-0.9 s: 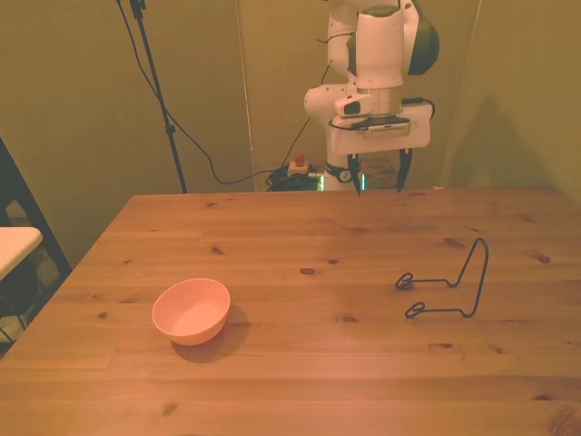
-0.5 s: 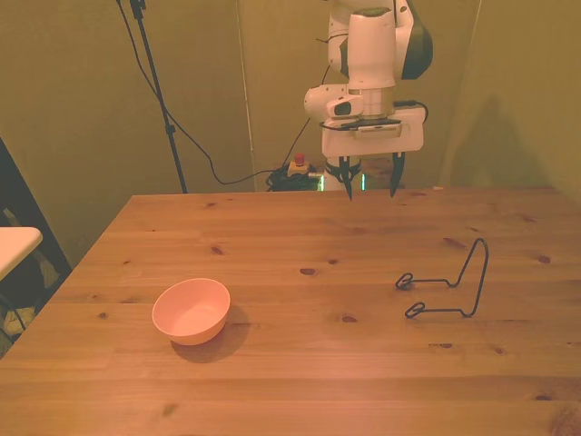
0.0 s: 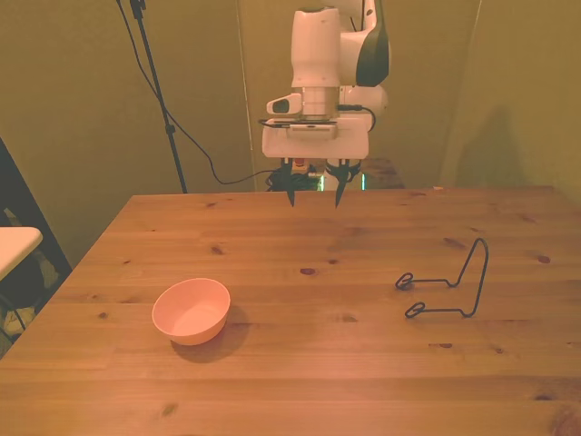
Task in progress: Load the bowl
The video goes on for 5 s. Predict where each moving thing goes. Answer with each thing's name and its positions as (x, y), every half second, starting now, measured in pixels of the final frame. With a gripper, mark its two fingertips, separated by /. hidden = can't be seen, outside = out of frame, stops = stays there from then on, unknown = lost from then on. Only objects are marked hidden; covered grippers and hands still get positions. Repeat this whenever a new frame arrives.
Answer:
pink plastic bowl: (192, 312) (192, 312) (192, 312) (192, 312) (192, 312) (190, 311) (183, 309) (196, 300) (278, 255) (365, 227) (410, 226)
gripper: (294, 201)/(333, 203) (255, 214)/(296, 219) (213, 250)/(256, 260) (200, 286)/(243, 298) (202, 301)/(245, 313) (207, 311)/(235, 319) (212, 312)/(224, 315) (223, 299)/(223, 299) (312, 239)/(312, 239) (385, 210)/(385, 210) (445, 196)/(445, 196)

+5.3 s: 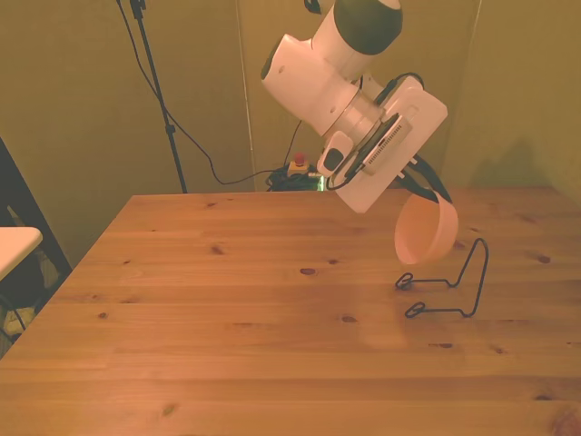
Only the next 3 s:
pink plastic bowl: (426, 228) (439, 243) (451, 260) (451, 272) (450, 276) stops
gripper: (443, 202)/(443, 202) (457, 217)/(457, 217) (466, 233)/(466, 233) (465, 245)/(465, 245) (464, 249)/(464, 249) (462, 250)/(462, 250) (457, 242)/(464, 233)

